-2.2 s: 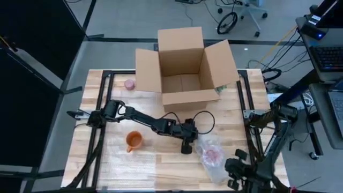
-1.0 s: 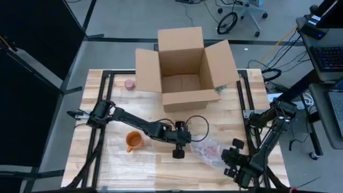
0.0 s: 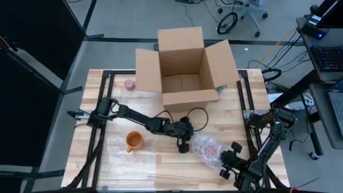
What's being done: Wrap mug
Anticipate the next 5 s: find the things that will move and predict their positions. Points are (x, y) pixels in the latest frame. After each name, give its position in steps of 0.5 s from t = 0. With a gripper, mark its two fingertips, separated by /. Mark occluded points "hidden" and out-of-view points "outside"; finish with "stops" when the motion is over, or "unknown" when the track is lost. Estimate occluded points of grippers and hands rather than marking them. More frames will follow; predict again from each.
pink mug: (211, 152) (209, 152) (208, 152) (208, 152) (208, 151) (208, 149) (206, 146) (202, 145) stops
clear bubble wrap sheet: (210, 152) (209, 152) (208, 153) (208, 153) (208, 153) (207, 151) (206, 149) (204, 149) (202, 149) stops
left gripper: (193, 136)/(193, 133) (194, 137)/(194, 133) (194, 138)/(195, 133) (186, 140)/(188, 131) (185, 142)/(185, 130) (188, 142)/(187, 131) (189, 140)/(188, 132) (192, 137)/(191, 134) (189, 136)/(189, 134) (181, 135)/(181, 133) (186, 145)/(188, 135)
right gripper: (220, 160)/(221, 158) (219, 160)/(220, 157) (217, 160)/(218, 157) (217, 160)/(218, 157) (217, 160)/(218, 158) (217, 160)/(218, 158) (216, 159)/(217, 157) stops

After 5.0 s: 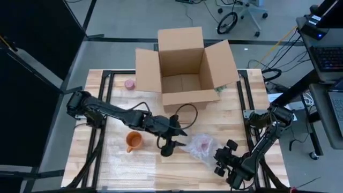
clear bubble wrap sheet: (201, 150) (202, 149) (202, 149) (201, 149) (200, 150) (194, 153) (193, 154) (194, 154) stops
left gripper: (186, 145)/(188, 135) (188, 140)/(188, 131) (188, 134)/(188, 125) (187, 126)/(187, 119) (182, 143)/(182, 138) (165, 164)/(165, 162) (160, 168)/(160, 166) (163, 168)/(163, 166) (169, 174)/(169, 168) (178, 175)/(179, 166) (178, 172)/(179, 166)
right gripper: (214, 158)/(215, 156) (214, 160)/(215, 158) (213, 161)/(214, 159) (212, 163)/(213, 161) (212, 163)/(213, 162) (212, 164)/(213, 163) (211, 167)/(214, 162) (208, 173)/(210, 164) (205, 176)/(204, 166) (203, 172)/(203, 163) (203, 177)/(202, 168)

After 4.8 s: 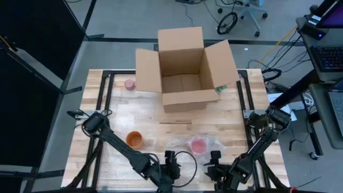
left gripper: (180, 175)/(181, 166) (175, 169)/(175, 167) (172, 167)/(172, 164) (172, 165)/(172, 163) (173, 165)/(173, 163) (173, 165)/(173, 163) (173, 165)/(173, 163) (174, 165)/(174, 163) (175, 164)/(175, 162) (176, 163)/(176, 161) (177, 162)/(177, 160)
right gripper: (204, 173)/(204, 165) (202, 182)/(200, 173) (192, 168)/(193, 160) (195, 166)/(197, 158) (201, 169)/(203, 160) (204, 169)/(205, 161) (206, 169)/(207, 161) (208, 167)/(208, 160) (201, 159)/(201, 152) (194, 151)/(193, 143) (190, 146)/(189, 138)

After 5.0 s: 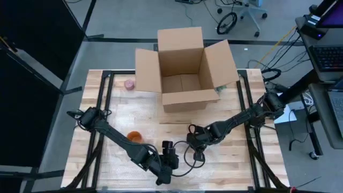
left gripper: (177, 162)/(177, 160) (177, 162)/(177, 160) (178, 161)/(178, 159) (178, 159)/(180, 151) (188, 155)/(188, 145) (189, 154)/(189, 144) (190, 152)/(191, 144) (192, 150)/(192, 147) stops
right gripper: (190, 146)/(189, 138) (188, 144)/(187, 139) (189, 142)/(189, 139) (190, 143)/(190, 139) (190, 150)/(190, 147) (191, 150)/(191, 147) (192, 151)/(192, 147) (195, 149)/(195, 146) (196, 148)/(196, 145) (196, 150)/(195, 144) (196, 153)/(195, 144)

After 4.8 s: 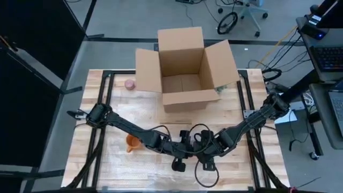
left gripper: (191, 151)/(191, 148) (192, 150)/(192, 148) (190, 151)/(190, 149) (188, 152)/(188, 150) (184, 152)/(184, 151) stops
right gripper: (196, 152)/(195, 143) (197, 154)/(195, 144) (200, 149)/(198, 138) (203, 143)/(201, 133) (198, 138)/(196, 128) (194, 140)/(192, 133) (193, 143)/(193, 137) (189, 146)/(190, 141) (187, 147)/(187, 142) (189, 144)/(189, 140) (190, 143)/(190, 138)

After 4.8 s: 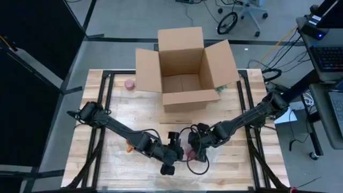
clear bubble wrap sheet: (196, 150) (196, 151) (195, 152) (195, 152) (195, 152) (195, 152) (195, 152) (193, 152) (191, 151) (188, 151) (187, 150)
left gripper: (183, 153)/(183, 151) (185, 156)/(185, 153) (188, 158)/(188, 156) (188, 158)/(188, 156) (188, 158)/(188, 156) (189, 158)/(189, 155) (189, 157)/(189, 155) (188, 159)/(188, 154) (181, 163)/(181, 155) (171, 166)/(171, 159) (181, 162)/(180, 160)
right gripper: (190, 142)/(189, 138) (191, 144)/(191, 138) (192, 146)/(193, 138) (191, 149)/(192, 142) (190, 153)/(190, 147) (189, 156)/(189, 151) (190, 154)/(190, 150) (189, 152)/(189, 148) (186, 152)/(186, 149) (184, 154)/(184, 151) (183, 155)/(183, 152)

